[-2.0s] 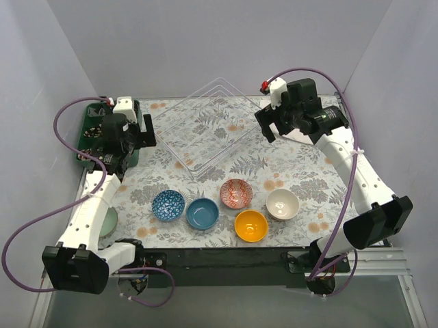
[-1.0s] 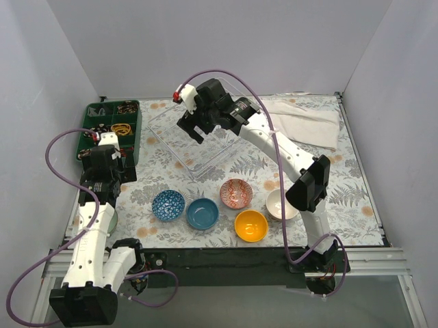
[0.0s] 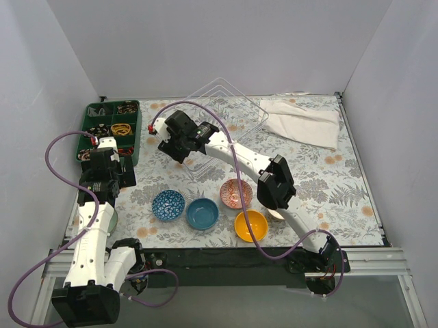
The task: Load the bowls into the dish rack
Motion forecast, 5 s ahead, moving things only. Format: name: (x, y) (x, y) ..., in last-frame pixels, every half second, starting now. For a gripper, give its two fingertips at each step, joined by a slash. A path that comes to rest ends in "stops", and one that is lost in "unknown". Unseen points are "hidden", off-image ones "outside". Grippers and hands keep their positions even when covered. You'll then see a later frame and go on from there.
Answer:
white wire dish rack: (209, 128) (205, 128) (209, 127) (218, 126) (227, 126) stops
robot's left gripper: (98, 183)/(126, 177) (101, 182)/(129, 177) (108, 182)/(136, 180) (115, 179)/(142, 181) (118, 173)/(144, 177) (111, 146)/(139, 150) (101, 119)/(131, 119) (89, 163)/(121, 164) (80, 165)/(112, 169) (77, 165)/(109, 169) (75, 167)/(107, 170)
robot's right gripper: (174, 159)/(180, 149) (192, 159)/(192, 159) (218, 172)/(218, 172) (233, 158)/(233, 158) (243, 158)/(244, 156) (254, 169)/(258, 145) (261, 189)/(262, 166) (253, 203)/(250, 182) (250, 233)/(249, 215) (241, 242)/(243, 229) (240, 243)/(243, 234)

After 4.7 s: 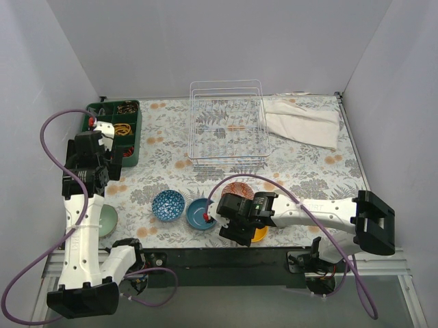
plain teal bowl: (203, 214) hidden hidden hidden hidden (198, 213) hidden (219, 114) (207, 128) (205, 131) (203, 135)
robot's left gripper: (75, 167)/(107, 170) (75, 167)/(107, 170) (82, 171)/(114, 172) (83, 172)/(115, 173) (84, 172)/(116, 173) (91, 168)/(122, 172) (125, 137)/(149, 140) (152, 133)/(168, 139) (163, 135)/(180, 141) (164, 135)/(181, 142) (167, 135)/(184, 142)
robot's right gripper: (240, 243)/(243, 233) (224, 229)/(227, 214) (208, 237)/(204, 222) (204, 235)/(201, 224) (203, 232)/(202, 229) (204, 222)/(204, 222) (211, 134)/(211, 134) (211, 120)/(211, 120) (206, 127)/(206, 127) (199, 131)/(199, 131) (203, 130)/(203, 130)

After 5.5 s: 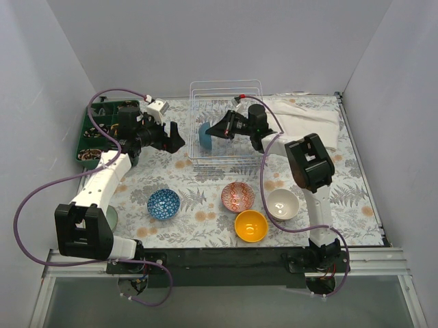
plain teal bowl: (205, 137) (214, 137) (222, 139) (227, 140) stops
yellow bowl: (251, 226) (251, 226) (251, 226) (251, 226) (251, 226) (250, 226) (250, 224) (240, 198) (221, 151) (216, 125) (214, 132)
robot's left gripper: (168, 135)/(185, 142) (168, 132)/(186, 140) (168, 130)/(186, 138) (154, 125)/(176, 136) (145, 137)/(167, 151) (138, 146)/(162, 161) (132, 146)/(158, 160) (136, 144)/(161, 160) (147, 120)/(167, 130) (171, 108)/(188, 116) (187, 119)/(188, 120)
robot's right gripper: (208, 132)/(208, 132) (220, 133)/(221, 134) (233, 134)/(237, 135) (252, 140)/(255, 136) (256, 219)/(253, 210) (261, 249)/(256, 243) (262, 242)/(259, 237) (259, 237)/(259, 237) (231, 183)/(231, 183) (220, 122)/(220, 122) (218, 125)/(218, 125)

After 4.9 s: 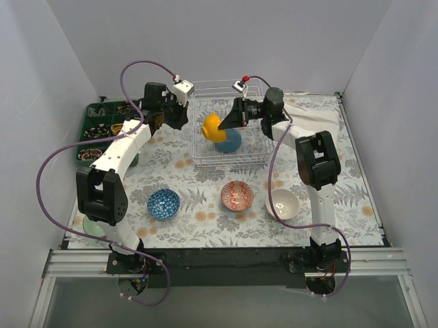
plain teal bowl: (227, 140) (228, 140) (229, 140) (231, 139) (234, 138) (241, 137) (250, 138) (252, 137) (253, 137) (253, 137) hidden
yellow bowl: (214, 128) (214, 138) (214, 140) (216, 139) (220, 137) (226, 136) (231, 135) (239, 134) (251, 133) (252, 135) (252, 137)
robot's left gripper: (187, 120)/(188, 121) (195, 135)/(196, 136) (204, 142)/(204, 143) (206, 146)/(206, 147) (211, 142)/(212, 143) (216, 135)/(217, 136) (224, 132)/(225, 133) (236, 129)/(237, 130) (249, 127)/(249, 128) (259, 127)/(260, 128) (254, 120)/(256, 123)
robot's right gripper: (218, 126)/(218, 126) (218, 136)/(218, 136) (218, 137)/(218, 137) (218, 137)/(218, 137) (222, 132)/(222, 132) (228, 122)/(231, 122) (233, 115)/(241, 110) (251, 106)/(261, 101) (257, 108)/(269, 103) (263, 107)/(275, 102) (266, 103)/(279, 97)

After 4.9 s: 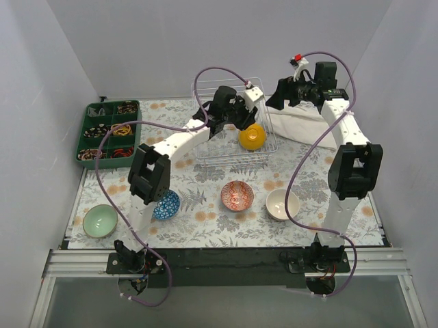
red patterned bowl with blue zigzag exterior: (237, 195) (237, 195) (237, 195) (237, 195) (237, 195) (237, 195) (237, 195) (236, 195) (225, 168) (213, 122) (218, 117)
robot's left gripper: (252, 117)/(256, 122) (186, 95)/(207, 111) (146, 131)/(170, 141) (137, 144)/(163, 155) (135, 153)/(160, 162) (123, 150)/(150, 157) (125, 148)/(151, 155) (130, 147)/(155, 156) (133, 136)/(156, 145) (161, 108)/(181, 121) (172, 104)/(190, 121)
robot's right gripper: (267, 103)/(280, 97) (275, 107)/(290, 96) (263, 158)/(273, 134) (273, 187)/(279, 161) (252, 204)/(248, 182) (239, 214)/(235, 196) (239, 218)/(236, 205) (236, 212)/(236, 210) (211, 166)/(211, 166) (219, 120)/(219, 120) (220, 116)/(220, 116)

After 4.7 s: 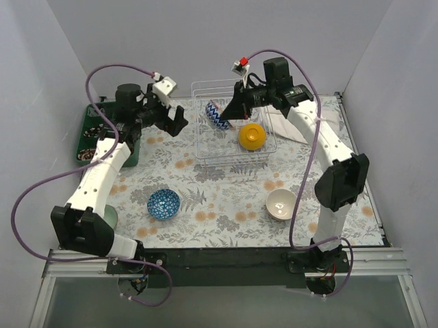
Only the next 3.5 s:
red patterned bowl with blue zigzag exterior: (218, 115) (218, 118) (216, 119) (210, 125) (208, 127) (209, 128) (211, 128) (213, 128)
robot's left gripper: (169, 107)/(187, 121) (174, 104)/(191, 120) (175, 97)/(194, 113) (178, 97)/(197, 113) (182, 98)/(201, 114) (184, 102)/(201, 117) stops
robot's right gripper: (219, 117)/(219, 117) (221, 116)/(221, 116) (218, 113)/(218, 113) (212, 121)/(212, 121) (210, 120)/(210, 120) (210, 124)/(210, 124) (213, 123)/(213, 123) (216, 124)/(217, 124)

